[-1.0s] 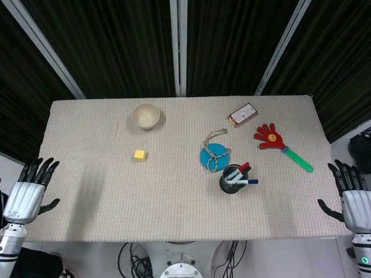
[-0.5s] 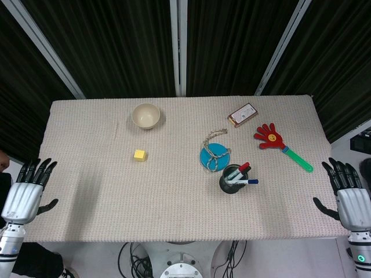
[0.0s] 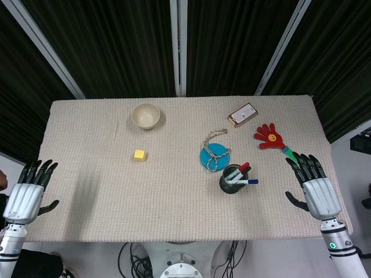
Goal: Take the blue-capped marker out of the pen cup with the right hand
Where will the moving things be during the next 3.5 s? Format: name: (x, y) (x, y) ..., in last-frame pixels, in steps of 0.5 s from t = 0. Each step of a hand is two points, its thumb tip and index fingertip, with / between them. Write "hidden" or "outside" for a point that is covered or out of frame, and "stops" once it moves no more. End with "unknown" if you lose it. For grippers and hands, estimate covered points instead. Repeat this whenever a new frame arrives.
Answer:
blue-capped marker: (242, 182) (242, 182) (242, 182) (242, 182) (242, 182) (245, 178) (277, 164) (274, 164)
left robot hand: (59, 201)/(57, 163) (56, 200)/(54, 163) (55, 201)/(53, 163) (54, 201)/(52, 164) (53, 202)/(51, 164) stops
right robot hand: (286, 192)/(286, 158) (263, 189)/(256, 164) (256, 187)/(251, 168) (254, 185)/(251, 174) (254, 184)/(252, 178) (259, 181)/(256, 176) (293, 172)/(292, 166) (286, 171)/(286, 166)

